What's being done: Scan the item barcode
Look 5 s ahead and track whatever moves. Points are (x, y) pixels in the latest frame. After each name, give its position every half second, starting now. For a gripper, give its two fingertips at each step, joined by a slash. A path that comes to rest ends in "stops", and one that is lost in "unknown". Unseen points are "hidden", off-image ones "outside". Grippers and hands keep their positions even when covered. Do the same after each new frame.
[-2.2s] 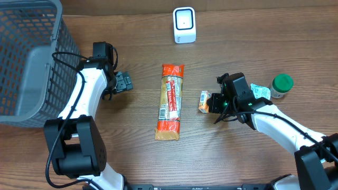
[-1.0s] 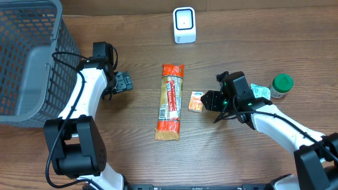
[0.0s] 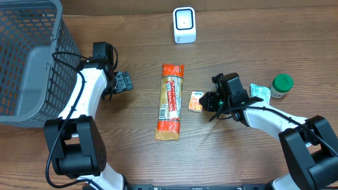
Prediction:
small orange tissue pack: (196, 102) (196, 102) (196, 102) (196, 102) (200, 90) (217, 95) (223, 97) (223, 92) (225, 98) (230, 78) (209, 22)
right gripper: (200, 100)/(202, 104) (200, 100)/(202, 104) (200, 101)/(202, 104) (200, 101)/(201, 104) (204, 90)/(206, 92) (222, 94)/(224, 96) (230, 94)/(231, 97) (228, 91)/(230, 93) (230, 97)/(231, 99) (235, 78)/(236, 80) (213, 23)/(214, 26)

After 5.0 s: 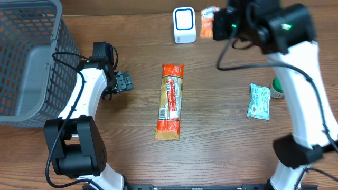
small orange tissue pack: (209, 22) hidden hidden hidden hidden hidden (246, 60) (252, 81) (257, 101) (258, 110) (260, 119)
right gripper: (213, 23)/(214, 26) (181, 19)/(183, 21) (184, 16)/(186, 18) (185, 21)/(187, 23) (185, 20)/(187, 22) (198, 28)/(200, 29) (232, 48)/(234, 49) (251, 75)/(254, 77) (243, 89)/(246, 90) (224, 89)/(227, 91) (204, 89)/(208, 91)

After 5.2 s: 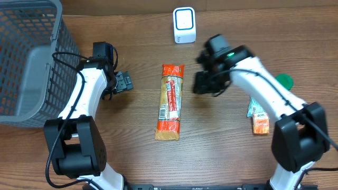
thin red stick sachet: (172, 99) (172, 99) (172, 100) (176, 101) (182, 120) (182, 132) (184, 128) (189, 111) (194, 77) (196, 39) (190, 22)
right gripper: (196, 89)/(201, 91) (168, 110)/(178, 111) (170, 112)/(177, 113) (176, 115)/(181, 115) (191, 131)/(194, 133) (195, 141)/(198, 143) (197, 138)/(200, 140) (200, 124)/(202, 125) (201, 91)/(204, 92) (201, 55)/(204, 56) (195, 35)/(198, 35)

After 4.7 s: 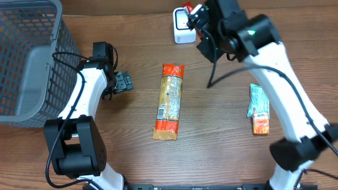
thin red stick sachet: (194, 24) (186, 21) (196, 15) (195, 20) (194, 25) (194, 28) hidden hidden (260, 68) (259, 93) (260, 94)
right gripper: (200, 41)/(203, 41) (192, 32)/(194, 32) (204, 24)/(206, 23) (203, 29)/(206, 27) (203, 33)/(205, 32) (208, 39)/(210, 38) (221, 46)/(223, 46) (239, 60)/(242, 60) (256, 86)/(259, 86) (252, 105)/(257, 107) (223, 95)/(228, 98)

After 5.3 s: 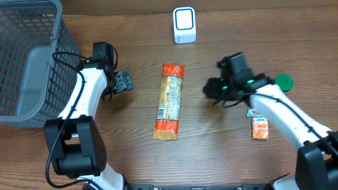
spaghetti pack with orange ends: (169, 102) (169, 102) (169, 102) (176, 102) (182, 102) (182, 102) (187, 107) (190, 109) (191, 110) stops
right gripper: (205, 89)/(210, 93) (156, 119)/(176, 121) (166, 126)/(188, 131) (180, 121)/(201, 126) (194, 117)/(214, 120) (178, 106)/(202, 103) (184, 112)/(206, 103) (184, 112)/(205, 103) (181, 111)/(202, 103) (178, 110)/(198, 102) (176, 111)/(196, 102)

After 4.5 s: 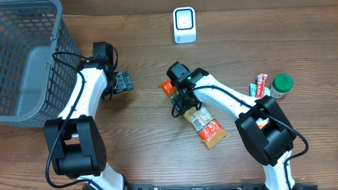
spaghetti pack with orange ends: (193, 112) (193, 112) (193, 112) (192, 112) (192, 111) (192, 110) (195, 107) (201, 103) (207, 82) (205, 40) (187, 14)
right gripper: (178, 110)/(198, 102) (176, 111)/(196, 102) (175, 111)/(194, 102) (175, 110)/(192, 100) (177, 107)/(192, 99) (179, 105)/(193, 98) (184, 103)/(197, 95) (192, 100)/(205, 93) (200, 83)/(213, 75) (197, 46)/(209, 35) (180, 20)/(185, 8)

